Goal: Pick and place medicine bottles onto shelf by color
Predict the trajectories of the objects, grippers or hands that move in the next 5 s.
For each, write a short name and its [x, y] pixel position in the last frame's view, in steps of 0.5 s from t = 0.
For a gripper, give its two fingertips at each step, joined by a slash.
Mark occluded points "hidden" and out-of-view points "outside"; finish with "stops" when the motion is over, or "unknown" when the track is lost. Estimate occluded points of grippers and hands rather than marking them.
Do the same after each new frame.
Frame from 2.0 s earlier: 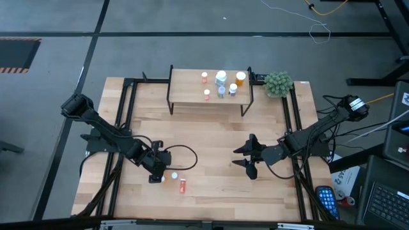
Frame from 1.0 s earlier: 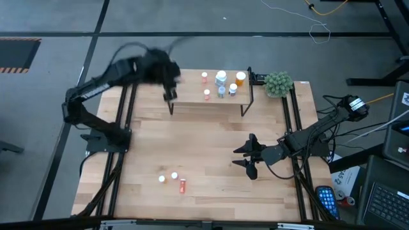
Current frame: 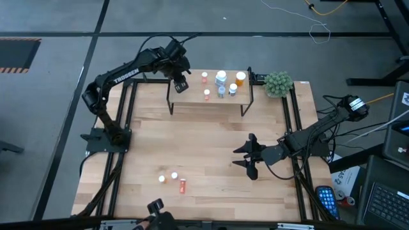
robot's left gripper: [183, 78]/[185, 81] [183, 78]/[185, 82] [182, 78]/[185, 83] [184, 72]/[187, 78] [177, 99]/[179, 105] [169, 142]/[169, 150] [158, 158]/[160, 166] [158, 174]/[160, 181] [160, 175]/[163, 182] [162, 172]/[163, 183] [165, 173]/[166, 183]

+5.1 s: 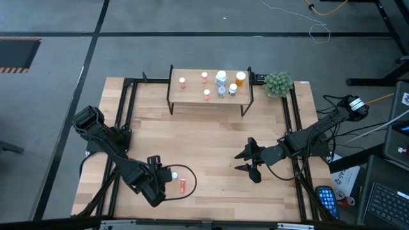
robot's left gripper: [165, 172]/[166, 183] [165, 175]/[165, 185] [165, 175]/[166, 185] [164, 177]/[165, 183] [164, 177]/[165, 181] [165, 152]/[166, 157] [171, 123]/[171, 128] [173, 101]/[174, 105] [178, 88]/[179, 92] stops

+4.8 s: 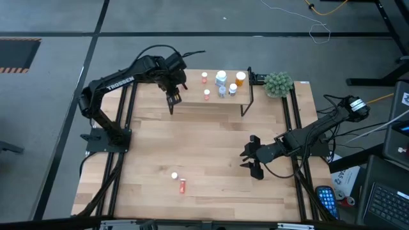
robot's left gripper: [176, 89]/[177, 93] [176, 90]/[178, 94] [175, 91]/[177, 94] [177, 92]/[178, 96] [176, 91]/[179, 96] [175, 88]/[178, 95] [177, 88]/[180, 95] [180, 82]/[183, 89] [181, 108]/[182, 115] [173, 158]/[173, 167] [176, 177]/[178, 186]

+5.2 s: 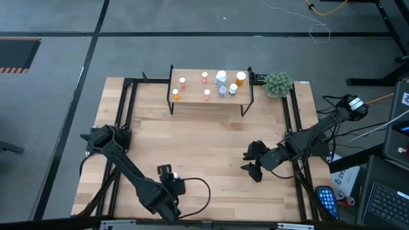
robot's left gripper: [175, 177]/[177, 185] [163, 145]/[165, 154] [175, 162]/[176, 170] [175, 173]/[175, 181] [176, 171]/[177, 179] [177, 172]/[178, 180] [179, 171]/[179, 178] [182, 165]/[182, 169] [191, 137]/[191, 141] [195, 93]/[196, 97] [197, 90]/[197, 94]

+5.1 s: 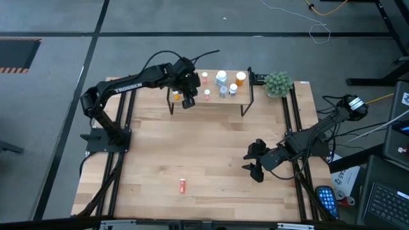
robot's left gripper: [197, 90]/[198, 94] [198, 89]/[199, 93] [198, 89]/[199, 93] [197, 87]/[199, 93] [199, 85]/[200, 92] [199, 80]/[201, 87] [202, 127]/[202, 135] [183, 174]/[182, 183] [183, 189]/[187, 195] [182, 189]/[189, 191] [182, 185]/[189, 188]
robot's right gripper: [242, 167]/[244, 159] [242, 167]/[244, 158] [242, 167]/[244, 159] [242, 167]/[244, 159] [242, 167]/[244, 159] [243, 169]/[245, 161] [245, 172]/[246, 163] [243, 177]/[243, 167] [247, 182]/[246, 171] stops

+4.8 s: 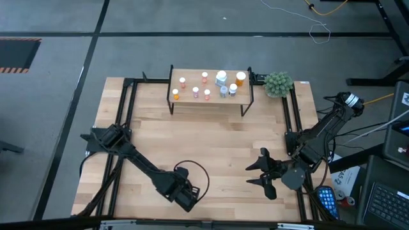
coral red bottle with white cap: hidden hidden hidden [208, 170] [230, 174] stops
robot's left gripper: [182, 186]/[188, 189] [182, 186]/[188, 188] [187, 181]/[190, 183] [209, 168]/[211, 171] [231, 171]/[232, 176] [232, 170]/[232, 175] [232, 172]/[232, 177] stops
robot's right gripper: [247, 181]/[246, 170] [247, 182]/[246, 171] [247, 182]/[246, 171] [245, 178]/[245, 167] [238, 173]/[238, 161] [239, 178]/[237, 166] [239, 180]/[237, 168] [233, 180]/[230, 168] stops

